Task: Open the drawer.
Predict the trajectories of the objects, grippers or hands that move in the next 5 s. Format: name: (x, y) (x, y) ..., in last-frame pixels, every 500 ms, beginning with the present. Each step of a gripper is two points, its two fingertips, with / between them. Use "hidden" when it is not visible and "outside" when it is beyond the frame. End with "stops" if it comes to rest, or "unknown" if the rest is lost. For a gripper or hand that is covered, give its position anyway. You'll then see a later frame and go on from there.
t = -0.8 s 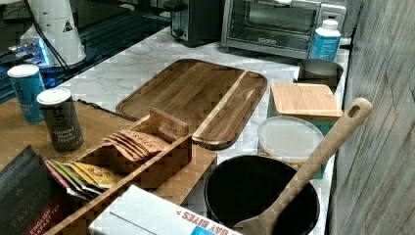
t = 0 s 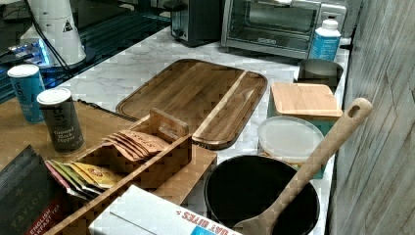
wooden drawer with black handle: (112, 155) (112, 155) (112, 155) (112, 155) (112, 155) (112, 155) (112, 155) (112, 155) (112, 155) (115, 151) (122, 145)
black robot gripper: outside outside (186, 47)/(208, 38) (169, 56)/(193, 45) (152, 68)/(180, 57) (154, 87)/(184, 74) (155, 103)/(185, 90) (147, 112)/(178, 100) (138, 121)/(170, 111) (140, 122)/(175, 114) (148, 117)/(188, 112)

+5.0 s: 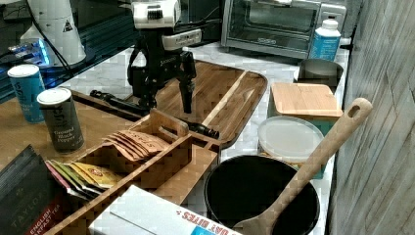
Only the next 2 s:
wooden drawer with black handle: (122, 145) (153, 118) (161, 111) (164, 108) (164, 108)
black robot gripper: (148, 117)/(188, 112) (178, 91)/(210, 88) (185, 84)/(214, 81) stops

